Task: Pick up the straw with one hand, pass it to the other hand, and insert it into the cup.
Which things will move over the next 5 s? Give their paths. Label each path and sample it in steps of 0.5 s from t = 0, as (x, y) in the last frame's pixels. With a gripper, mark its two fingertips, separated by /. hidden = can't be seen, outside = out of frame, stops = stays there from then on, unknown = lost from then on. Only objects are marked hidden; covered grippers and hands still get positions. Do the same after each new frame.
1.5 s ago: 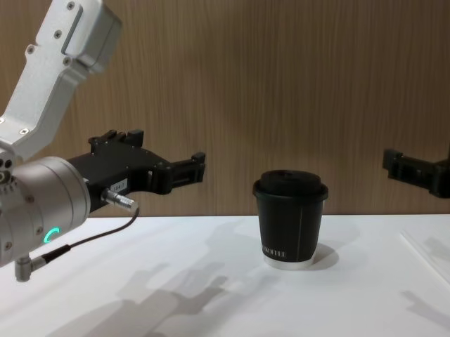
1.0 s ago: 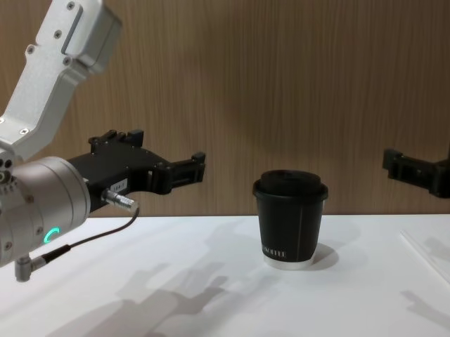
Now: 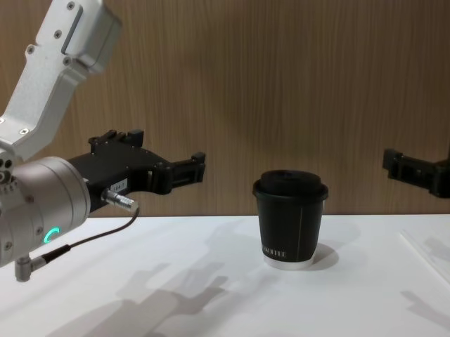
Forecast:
right gripper: (389, 159)/(449, 154) (398, 190)/(449, 185) (407, 220)/(449, 216) (417, 249)/(449, 244) (428, 265)/(449, 260) (429, 276)/(449, 271) (428, 286)/(449, 280) (433, 289)/(449, 283) (440, 287)/(449, 283) (443, 287)/(449, 283) (446, 288)/(449, 284)

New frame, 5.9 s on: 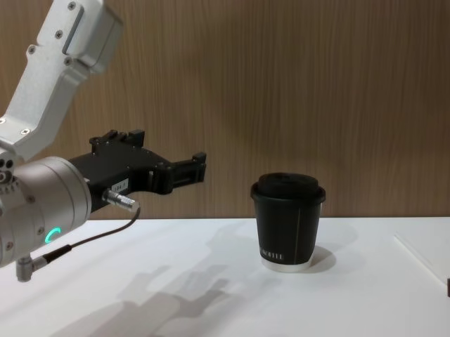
white straw: (439, 277) (439, 276) (428, 272) (435, 247) (444, 203) (445, 148) (418, 109) (386, 84) (371, 73) (366, 69) (365, 68)
left gripper: (139, 138)/(201, 166) (139, 138)/(201, 166) (139, 138)/(201, 166) (138, 138)/(201, 166) (138, 138)/(200, 166) (138, 138)/(200, 166) (138, 138)/(200, 166) (138, 138)/(200, 166) (144, 135)/(206, 159) (168, 131)/(223, 143) (213, 125)/(258, 114)
right gripper: (449, 289)/(449, 286) (449, 291)/(449, 289) (449, 293)/(449, 290) (449, 272)/(449, 270) (449, 233)/(449, 231) (449, 179)/(449, 177) (449, 138)/(449, 136) (437, 112)/(440, 112) (425, 101)/(429, 104) (421, 97)/(425, 100) (420, 97)/(424, 99)

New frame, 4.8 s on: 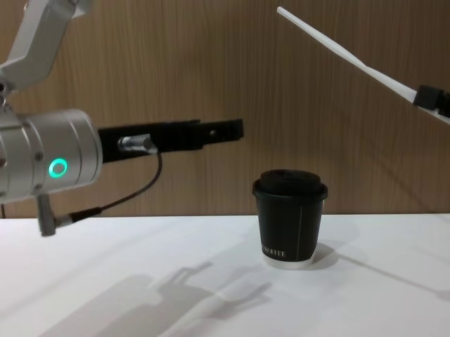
white straw: (366, 68) (365, 68) (365, 67) (365, 67) (365, 67) (365, 67) (365, 67) (365, 68) (363, 70) (358, 69) (351, 69)
left gripper: (195, 129)/(238, 129) (240, 118)/(287, 92) (275, 99)/(320, 55) (299, 78)/(342, 24) (310, 75)/(351, 19) (320, 78)/(362, 23) (327, 77)/(364, 29) (334, 71)/(359, 38) (342, 60)/(348, 51) (342, 57)/(346, 53) (340, 57)/(344, 53)

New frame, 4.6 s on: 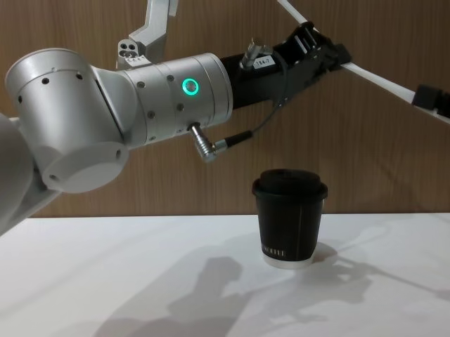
white straw: (357, 69) (349, 69) (328, 69) (306, 68) (284, 68) (259, 62) (244, 61) (246, 68) (258, 73) (271, 79) (275, 87)
left gripper: (342, 57)/(345, 53) (340, 57)/(343, 53) (319, 53)/(323, 51) (298, 50)/(303, 48) (278, 46)/(283, 45) (255, 46)/(261, 46) (243, 49)/(250, 50) (245, 55)/(252, 56) (258, 60)/(264, 61) (271, 66)/(277, 66) (275, 73)/(282, 74)
right gripper: (418, 97)/(423, 100) (416, 95)/(433, 97) (411, 95)/(433, 96) (407, 95)/(432, 95) (402, 95)/(432, 94) stops

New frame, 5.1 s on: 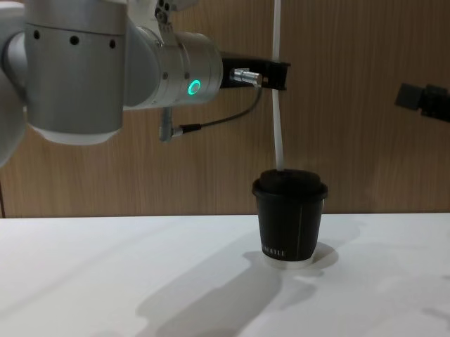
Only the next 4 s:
white straw: (275, 88) (281, 96) (283, 126) (285, 156) (287, 173) stops
left gripper: (275, 75)/(282, 76) (280, 83)/(287, 84) (272, 83)/(297, 86) (265, 83)/(308, 89) (254, 87)/(310, 96) (239, 95)/(298, 110) (240, 91)/(299, 106) (243, 88)/(302, 103) (244, 86)/(304, 101)
right gripper: (402, 95)/(432, 94) (402, 95)/(432, 94) (402, 95)/(432, 94) (402, 95)/(432, 94) (398, 89)/(428, 88) (386, 74)/(419, 72) (382, 58)/(423, 55) (380, 55)/(423, 50) (378, 55)/(423, 49)

